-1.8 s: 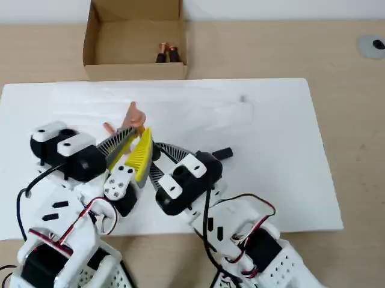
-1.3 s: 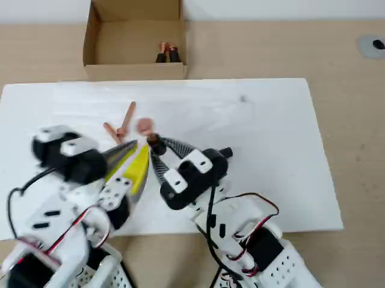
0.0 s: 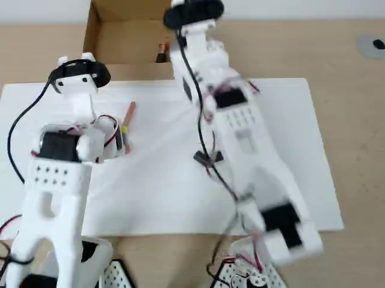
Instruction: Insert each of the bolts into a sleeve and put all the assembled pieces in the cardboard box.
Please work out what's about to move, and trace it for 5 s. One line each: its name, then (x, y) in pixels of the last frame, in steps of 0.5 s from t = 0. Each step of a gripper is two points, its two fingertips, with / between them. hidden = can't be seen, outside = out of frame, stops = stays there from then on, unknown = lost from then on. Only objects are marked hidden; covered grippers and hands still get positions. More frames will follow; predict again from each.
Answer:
copper bolt with black sleeve: hidden hidden (144, 52) (139, 51) (142, 51) (149, 51) (154, 52) (157, 52) stops
copper bolt: (127, 119) (127, 119) (127, 119) (134, 120) (144, 120) (153, 118) (161, 115) (167, 113) hidden hidden hidden
left gripper: (108, 127)/(126, 126) (108, 120)/(126, 117) (109, 118)/(128, 107) (113, 126)/(133, 108) (125, 127)/(145, 114) (133, 125)/(152, 117) (136, 126)/(153, 121) (141, 126)/(158, 122) (151, 126)/(166, 120) (159, 122)/(175, 114) (166, 100)/(182, 92)
right gripper: (176, 60)/(187, 56) (162, 51)/(173, 48) (165, 56)/(185, 46) (170, 56)/(195, 42) (173, 58)/(199, 43) (174, 59)/(200, 43) (175, 59)/(201, 44) (176, 59)/(202, 44) (177, 60)/(203, 45) (180, 60)/(205, 46) (190, 60)/(213, 48)

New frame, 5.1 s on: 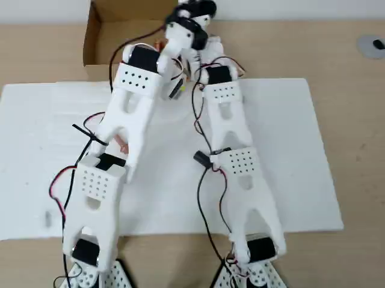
left gripper: (167, 96)/(183, 88) (183, 89)/(196, 91) (187, 89)/(200, 92) (188, 90)/(201, 91) (184, 84)/(197, 85) (136, 86)/(153, 86) (115, 107)/(136, 104) (131, 136)/(153, 128) (105, 145)/(128, 135) (108, 152)/(131, 144) (108, 150)/(126, 144)
right gripper: (192, 60)/(214, 48) (232, 61)/(248, 54) (242, 62)/(257, 56) (243, 62)/(257, 56) (239, 64)/(254, 59) (226, 71)/(240, 66) (232, 77)/(244, 72) (253, 81)/(265, 77) stops

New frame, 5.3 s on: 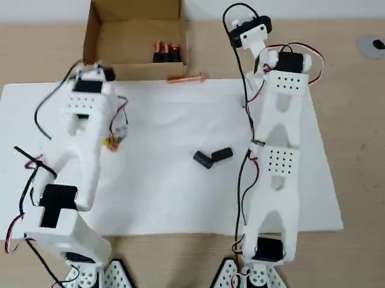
copper bolt: (111, 133) (128, 117) (122, 147) (120, 156) (120, 156) (120, 156) (120, 156) (120, 156) (120, 156) (113, 130) (106, 105)
black sleeve: (203, 159) (190, 158) (189, 159) (189, 160) (189, 160) (189, 160) (189, 160) (189, 160) (189, 160) (188, 157) (188, 154)
black sleeve: (222, 154) (210, 158) (210, 158) (211, 159) (211, 159) (211, 159) (211, 159) (211, 159) (211, 159) (209, 158) (207, 157)
translucent white sheet: (152, 150) (142, 152) (141, 155) (141, 156) (141, 156) (141, 156) (141, 156) (141, 156) (141, 156) (139, 151) (136, 145)
left gripper: (106, 143)/(118, 142) (119, 118)/(123, 127) (110, 144)/(112, 152) (108, 142)/(110, 163) (99, 132)/(133, 128) (112, 160)/(141, 145) (102, 166)/(112, 145) (108, 166)/(119, 145) (112, 166)/(122, 146) (106, 131)/(116, 120) (99, 97)/(109, 93)

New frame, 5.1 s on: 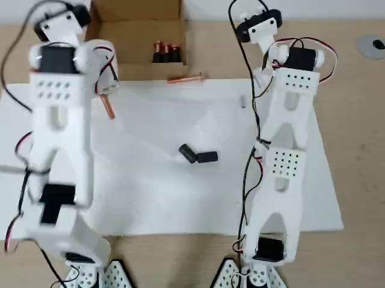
copper bolt: (105, 100) (70, 134) (65, 147) hidden hidden hidden hidden hidden hidden (76, 149) (76, 149)
black sleeve: (188, 154) (175, 174) (172, 178) (172, 178) (173, 179) (173, 179) (173, 179) (169, 175) (164, 174) (161, 175) (161, 175)
black sleeve: (207, 157) (186, 196) (170, 267) (166, 283) stops
translucent white sheet: (136, 144) (123, 116) (108, 113) (107, 125) (109, 139) (111, 152) (111, 152) (104, 149) (98, 146) stops
left gripper: (98, 90)/(108, 88) (37, 77)/(46, 75) (9, 78)/(17, 75) (17, 109)/(31, 103) (32, 146)/(52, 137) (47, 182)/(74, 170) (105, 122)/(126, 120) (109, 129)/(124, 126) (94, 106)/(104, 103) (71, 63)/(81, 61) (75, 65)/(85, 63)
right gripper: (260, 82)/(273, 77) (244, 85)/(255, 79) (241, 85)/(251, 80) (240, 87)/(250, 82) (238, 89)/(249, 84) (237, 91)/(248, 86) (237, 91)/(248, 86) (239, 84)/(249, 79) (239, 80)/(250, 75) stops

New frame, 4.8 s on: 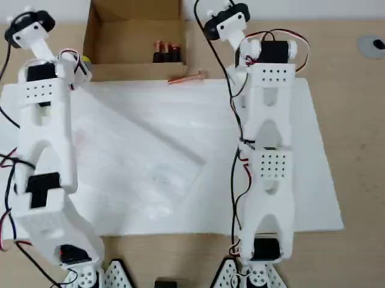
black sleeve: (161, 175) (161, 175) (162, 175) (162, 175) (162, 175) (161, 176) (163, 174) (164, 173) (170, 168) (181, 161) (193, 152)
translucent white sheet: (97, 144) (100, 145) (102, 146) (102, 147) (103, 150) (98, 151) (74, 138) (43, 135) (17, 147) (20, 140) (25, 133)
left gripper: (77, 61)/(86, 59) (72, 70)/(84, 68) (62, 78)/(76, 75) (40, 85)/(55, 80) (48, 106)/(61, 103) (54, 119)/(60, 116) outside outside outside outside outside
right gripper: (240, 80)/(251, 74) (239, 82)/(250, 77) (239, 85)/(250, 79) (239, 85)/(250, 79) (239, 85)/(250, 79) (239, 86)/(251, 80) (242, 91)/(256, 86) stops

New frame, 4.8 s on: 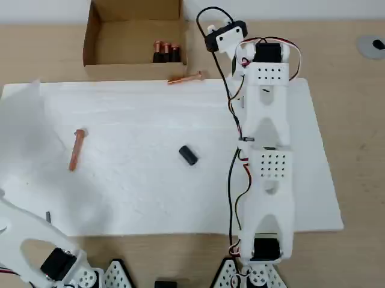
copper bolt: (76, 149) (76, 149) (76, 149) (76, 149) (79, 150) (86, 152) (89, 153) (88, 152) (78, 153) (68, 153) (64, 154)
black sleeve: (188, 155) (200, 146) (213, 137) (223, 130) (224, 129) (224, 129) (224, 129) (224, 129) (218, 133) (212, 137) (208, 141)
left gripper: outside outside outside (34, 118)/(69, 112) (58, 145)/(90, 144) (71, 144)/(100, 143) (81, 143)/(103, 143) (85, 145)/(94, 145) (75, 142)/(84, 142) (65, 139)/(74, 138) (61, 138)/(70, 137)
right gripper: (242, 92)/(257, 88) (242, 92)/(257, 88) (242, 94)/(257, 89) (242, 98)/(257, 92) (242, 98)/(257, 93) (242, 98)/(257, 93) (242, 98)/(257, 93) (242, 98)/(257, 93) (234, 109)/(249, 104) (227, 120)/(240, 115) (215, 126)/(229, 119)

